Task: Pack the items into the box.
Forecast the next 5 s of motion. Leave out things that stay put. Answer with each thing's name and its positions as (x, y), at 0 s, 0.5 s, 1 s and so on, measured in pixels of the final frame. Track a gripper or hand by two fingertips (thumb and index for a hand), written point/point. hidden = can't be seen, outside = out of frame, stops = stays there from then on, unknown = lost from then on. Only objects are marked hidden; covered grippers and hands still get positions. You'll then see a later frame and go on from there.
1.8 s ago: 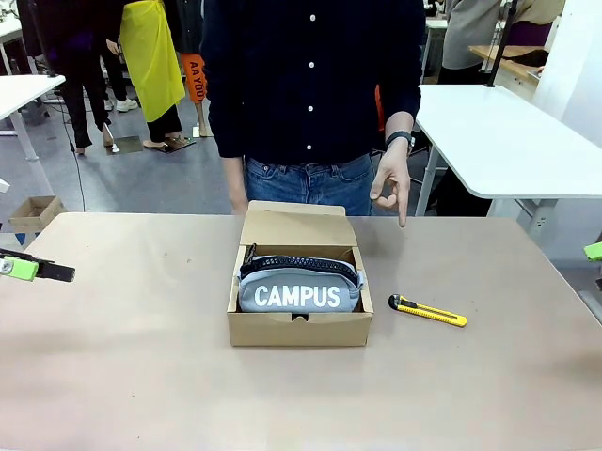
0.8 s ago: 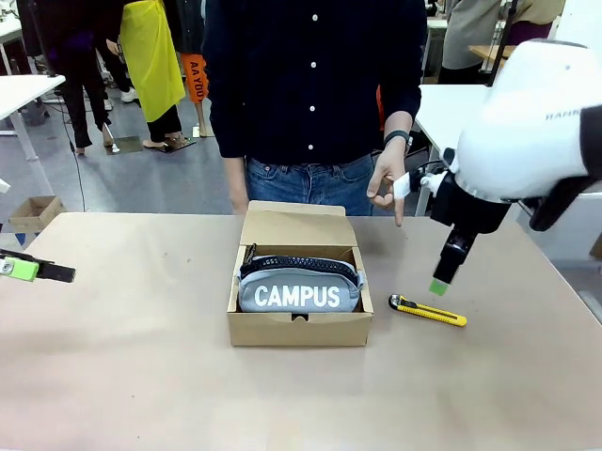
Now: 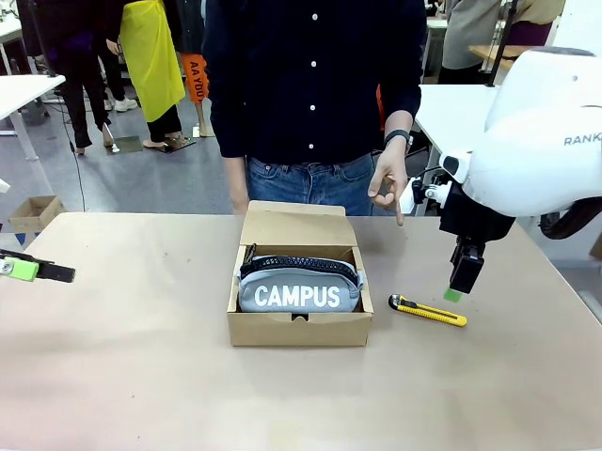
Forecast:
yellow utility knife: (427, 311) (427, 311) (427, 311) (427, 311) (427, 311) (427, 313) (427, 315) (439, 310) (458, 301) (437, 287) (349, 278)
hand on the left: (252, 222)/(244, 234) (252, 221)/(244, 233) (252, 220)/(244, 233) (253, 220)/(244, 232) (253, 220)/(245, 232) (253, 220)/(245, 232) (252, 220)/(244, 232) (249, 223)/(240, 235) (243, 228)/(235, 241) (239, 232)/(231, 245) (238, 232)/(230, 245)
hand on the right: (371, 195)/(401, 225) (371, 195)/(401, 224) (371, 194)/(399, 224) (369, 194)/(398, 224) (369, 193)/(397, 223) (368, 193)/(396, 223) (368, 193)/(395, 223) (366, 202)/(388, 227) (362, 215)/(376, 234) (360, 224)/(368, 239) (359, 225)/(367, 239)
robot's right gripper: (459, 264)/(451, 298) (440, 279)/(438, 314) (428, 291)/(431, 328) (432, 294)/(435, 331) (431, 312)/(432, 325) (430, 319)/(430, 321) (431, 314)/(431, 324) (436, 307)/(437, 318) (479, 289)/(478, 300) (469, 291)/(469, 302) (346, 273)/(347, 286)

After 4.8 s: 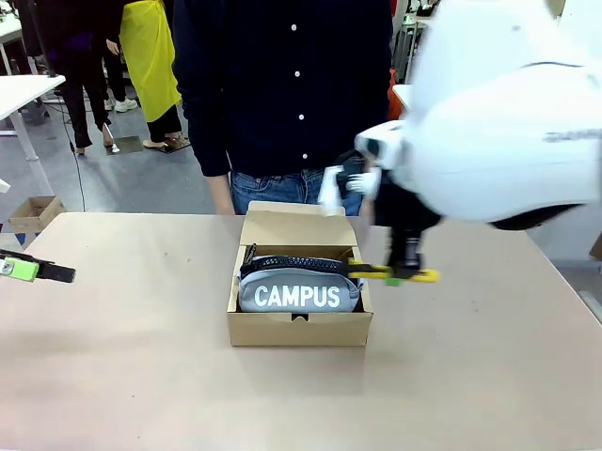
yellow utility knife: (387, 272) (293, 286) (299, 278) hidden hidden hidden hidden hidden hidden hidden hidden
hand on the left: (238, 233)/(230, 246) (238, 229)/(230, 242) (262, 223)/(254, 236) (265, 218)/(258, 231) (265, 218)/(258, 231) (266, 219)/(258, 232) (266, 219)/(258, 232) (264, 219)/(257, 232) (263, 217)/(256, 230) (280, 185)/(274, 200) (285, 113)/(271, 114)
hand on the right: (359, 225)/(367, 239) outside outside outside outside outside (375, 219)/(380, 235) (373, 219)/(377, 235) (370, 218)/(375, 233) (361, 179)/(362, 194) (348, 121)/(365, 122)
robot's right gripper: (407, 270)/(407, 283) (297, 282)/(297, 294) (302, 275)/(302, 286) (304, 270)/(303, 292) (310, 251)/(308, 290) (405, 256)/(391, 287) (590, 289)/(577, 283) outside outside stops

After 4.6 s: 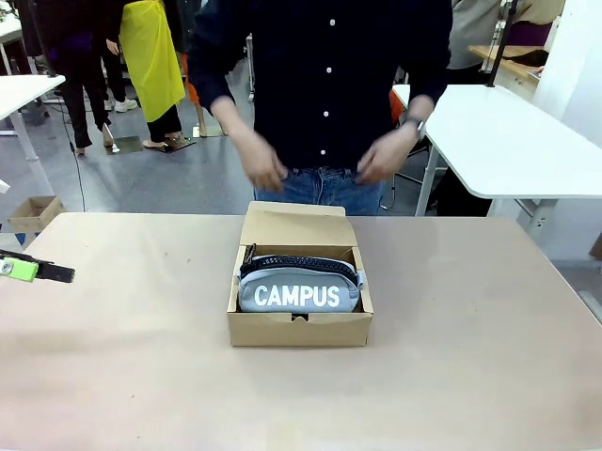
hand on the left: (286, 175)/(280, 191) (284, 98)/(269, 94) (293, 208)/(274, 230) (296, 223)/(277, 250) (299, 220)/(279, 247) (299, 184)/(291, 205) (268, 202)/(261, 217) (251, 220)/(242, 233) (246, 223)/(237, 236) stops
hand on the right: (359, 167)/(358, 181) (345, 109)/(367, 107) (310, 216)/(327, 237) (304, 229)/(320, 253) (305, 226)/(321, 250) (312, 190)/(320, 212) (347, 207)/(355, 221) (349, 220)/(357, 234) (344, 219)/(353, 233) (349, 217)/(356, 231) (352, 218)/(359, 233)
robot's left gripper: (34, 276)/(70, 276) (34, 276)/(70, 276) (34, 276)/(70, 276) (34, 276)/(70, 276) (101, 267)/(125, 273) (173, 227)/(187, 244) (177, 214)/(191, 234) (208, 182)/(211, 211) (231, 196)/(231, 228) (245, 209)/(243, 240) (248, 211)/(246, 238)
robot's right gripper: outside outside outside outside (566, 257)/(552, 226) (485, 267)/(467, 243) (473, 271)/(453, 244) (403, 267)/(384, 240) (367, 244)/(357, 215) (343, 248)/(334, 219) (343, 247)/(334, 221)

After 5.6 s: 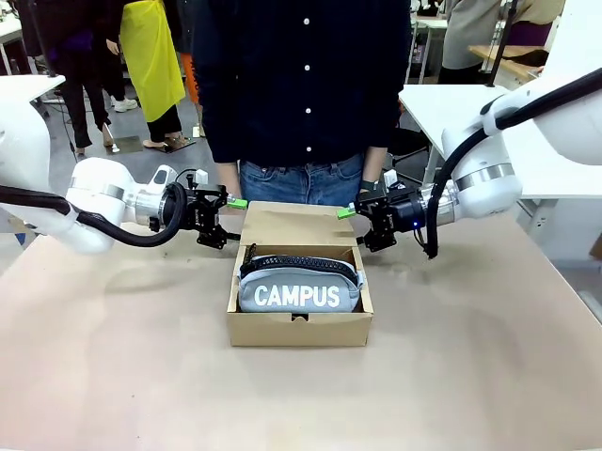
cardboard box with hinged lid: (300, 277) (299, 259) (299, 258) (299, 259) (298, 260) (299, 268) (300, 275) (300, 285) (301, 298) stops
hand on the left: (248, 223)/(240, 236) (254, 219)/(245, 232) (257, 218)/(248, 231) (256, 218)/(247, 231) (255, 217)/(246, 230) (258, 217)/(249, 230) stops
hand on the right: (356, 220)/(362, 234) (366, 218)/(372, 232) (370, 217)/(375, 231) (368, 217)/(374, 231) (366, 217)/(372, 231) (364, 217)/(370, 232) stops
robot's left gripper: (247, 208)/(245, 238) (250, 207)/(254, 234) (241, 214)/(249, 236) (242, 214)/(250, 235) (242, 214)/(251, 231) (240, 218)/(249, 215) (236, 232)/(248, 218) (240, 242)/(252, 222) (214, 258)/(226, 234) (172, 219)/(183, 199) (237, 204)/(246, 194)
robot's right gripper: (347, 244)/(338, 215) (351, 237)/(342, 208) (358, 233)/(348, 207) (357, 233)/(348, 207) (354, 230)/(346, 210) (351, 219)/(348, 210) (352, 206)/(349, 208) (355, 223)/(352, 227) (388, 225)/(384, 228) (404, 206)/(402, 204) (350, 206)/(347, 202)

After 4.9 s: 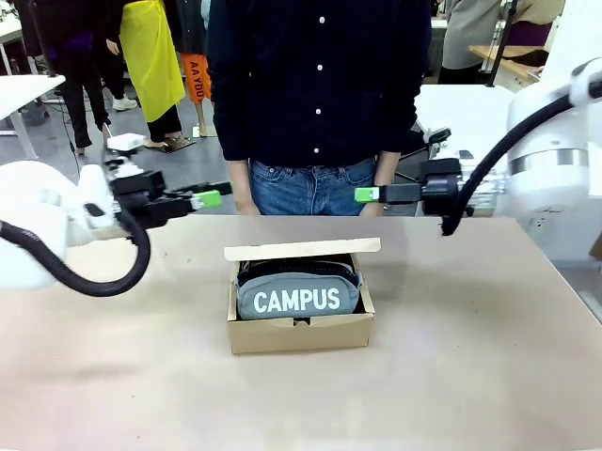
cardboard box with hinged lid: (301, 296) (302, 299) (302, 300) (301, 300) (301, 301) (301, 301) (301, 301) (301, 301) (300, 292) (298, 272) (304, 267)
grey CAMPUS pencil case: (298, 292) (298, 294) (298, 297) (298, 301) (298, 303) (298, 303) (298, 303) (298, 303) (297, 295) (293, 274) hidden
hand on the left: (262, 219)/(253, 232) (262, 219)/(254, 232) (263, 219)/(255, 232) (264, 219)/(255, 232) (264, 219)/(256, 232) (262, 219)/(254, 232) (262, 218)/(254, 230) (253, 223)/(247, 241) (224, 246)/(233, 280) (200, 265)/(238, 309) (235, 235)/(245, 270)
hand on the right: (359, 217)/(366, 232) (359, 217)/(366, 232) (359, 217)/(366, 232) (359, 217)/(366, 232) (359, 217)/(366, 232) (357, 217)/(364, 232) (352, 215)/(359, 228) (350, 220)/(353, 236) (356, 225)/(353, 253) (334, 202)/(329, 226) (349, 197)/(355, 232)
robot's left gripper: (222, 199)/(233, 187) (261, 248)/(265, 232) (260, 278)/(265, 254) (259, 274)/(263, 249) (227, 232)/(235, 211) (118, 210)/(148, 225) (122, 206)/(152, 221) stops
robot's right gripper: (357, 198)/(355, 194) (349, 244)/(347, 247) (347, 262)/(346, 267) (345, 266)/(343, 272) (374, 227)/(377, 227) (482, 230)/(490, 192) (477, 230)/(484, 192) stops

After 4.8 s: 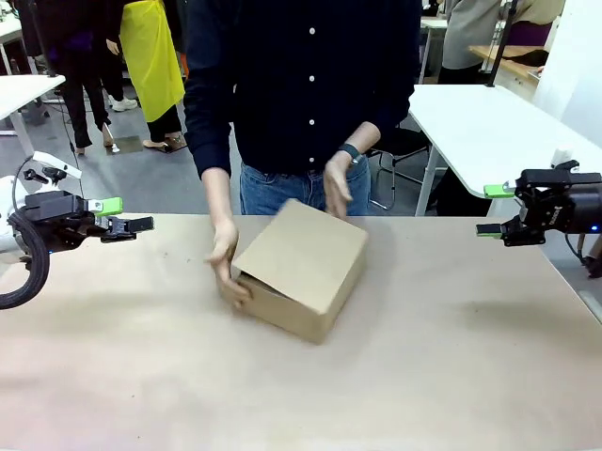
cardboard box with hinged lid: (299, 271) (311, 262) (312, 258) (313, 254) (311, 256) (309, 258) (310, 268) stops
hand on the left: (207, 260)/(247, 294) (277, 198)/(242, 234) (277, 196)/(257, 219) (278, 193)/(272, 205) (278, 199)/(274, 209) (277, 199)/(273, 209) (277, 215)/(279, 222) (275, 218)/(277, 225) (275, 222)/(278, 230) (281, 223)/(276, 231) (270, 190)/(264, 195)
hand on the right: (349, 198)/(339, 224) (349, 195)/(380, 244) (356, 198)/(380, 242) (363, 201)/(380, 240) (350, 195)/(371, 228) (357, 201)/(366, 225) (360, 219)/(375, 235) (365, 218)/(364, 230) (358, 227)/(363, 236) (356, 228)/(365, 237) (353, 204)/(370, 213)

